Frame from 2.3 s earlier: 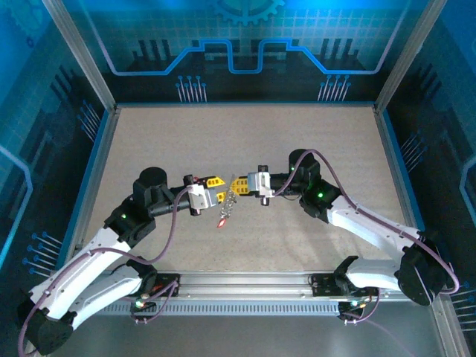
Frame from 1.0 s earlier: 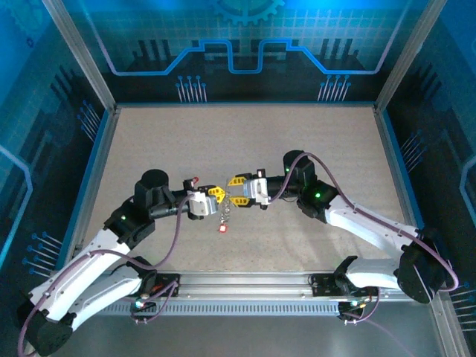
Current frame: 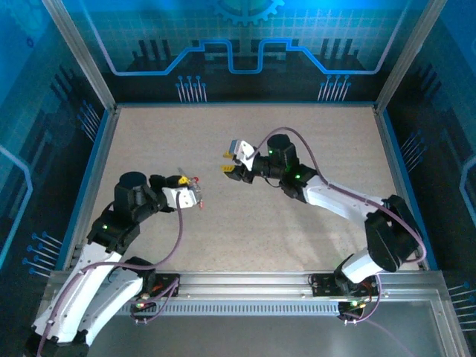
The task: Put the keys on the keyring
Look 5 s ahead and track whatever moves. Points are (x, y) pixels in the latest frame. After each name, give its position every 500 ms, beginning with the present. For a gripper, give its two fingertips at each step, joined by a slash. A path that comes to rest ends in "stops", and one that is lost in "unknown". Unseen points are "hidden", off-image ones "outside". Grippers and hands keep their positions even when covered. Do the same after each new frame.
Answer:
metal keyring plate with red tag: (191, 187) (171, 177) (150, 167) (150, 164) (153, 166) (153, 167) (149, 167) (147, 167) (146, 167) (145, 168) (154, 170)
key with red tag: (190, 184) hidden hidden (188, 187) (187, 187) (184, 187) (182, 187) (182, 188) (183, 189) (184, 190) (208, 196)
robot's left gripper: (186, 179)/(186, 180) (148, 159)/(148, 159) (135, 152)/(135, 153) (137, 153)/(138, 153) (137, 152)/(138, 153) (137, 153)/(138, 153) (137, 153)/(137, 153) (135, 153)/(136, 153) (135, 153)/(135, 153) (135, 154)/(136, 154) (144, 157)/(144, 157)
robot's right gripper: (221, 167)/(224, 157) (202, 171)/(207, 166) (188, 184)/(192, 181) (188, 188)/(193, 185) (189, 188)/(193, 185) (187, 187)/(188, 187) (185, 188)/(187, 187) (181, 185)/(185, 181) (182, 187)/(184, 184) (186, 187)/(186, 187) (207, 195)/(207, 195)

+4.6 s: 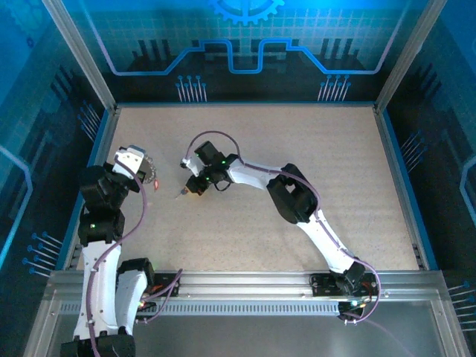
metal keyring plate with red tag: (145, 168) (156, 171) (179, 175) (180, 177) (181, 178) (184, 181) (185, 182) (196, 189) (214, 199) (216, 198) (212, 196)
key with red tag: (184, 190) (214, 198) (230, 199) (233, 199) (233, 199) (233, 199) (235, 197) (235, 194) (233, 191) (219, 190) (215, 190)
robot's left gripper: (135, 154)/(136, 154) (147, 158)/(148, 158) (171, 161)/(171, 162) (172, 166)/(172, 167) (174, 167)/(174, 168) (175, 168)/(175, 169) (177, 170)/(177, 170) (195, 182)/(195, 182) (210, 190)/(210, 190) (212, 189)/(212, 190) (208, 186)/(208, 187)
robot's right gripper: (188, 189)/(188, 189) (216, 195)/(216, 194) (240, 196)/(240, 196) (237, 196)/(240, 194) (238, 197)/(242, 194) (240, 197)/(242, 194) (239, 195)/(239, 195) (240, 182)/(240, 182) (234, 188)/(234, 188) (221, 189)/(222, 188) (219, 190)/(219, 190)

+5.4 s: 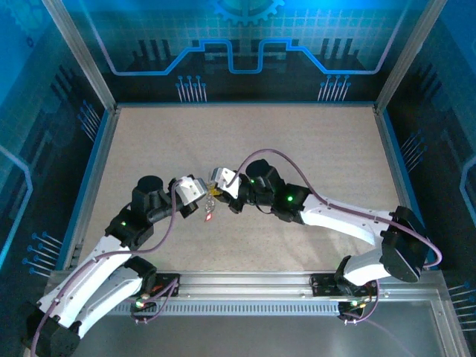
metal keyring plate with red tag: (210, 196) (210, 198) (210, 196) (209, 195) (211, 193) (223, 195) (234, 196) (240, 194) (246, 194) (254, 193) (253, 192)
key with red tag: (211, 190) (210, 188) (210, 187) (209, 186) (211, 185) (223, 186) (236, 185) (244, 183) (248, 183) (252, 184) (253, 184)
robot's left gripper: (207, 186)/(207, 186) (206, 185)/(206, 185) (206, 185)/(206, 186) (204, 182)/(205, 183) (205, 182)/(206, 183) (216, 186)/(217, 187) (230, 182)/(230, 182) (238, 178)/(238, 179) (243, 176)/(243, 177) (250, 175)/(250, 175) (250, 175)/(250, 175)
robot's right gripper: (212, 191)/(212, 191) (212, 186)/(212, 186) (210, 185)/(211, 185) (212, 181)/(212, 181) (214, 189)/(217, 182) (231, 188)/(233, 176) (243, 185)/(243, 180) (247, 180)/(247, 177) (247, 178)/(247, 175) (252, 181)/(252, 174) (257, 182)/(257, 174)

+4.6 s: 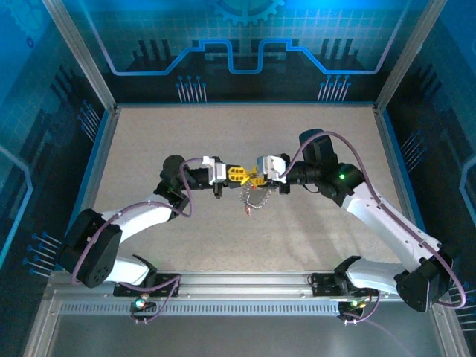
key with red tag: (253, 184) (253, 184) (254, 184) (257, 188) stops
robot's right gripper: (252, 180)/(252, 174) (258, 182)/(258, 177) (258, 184)/(258, 177) (256, 181)/(256, 180) stops

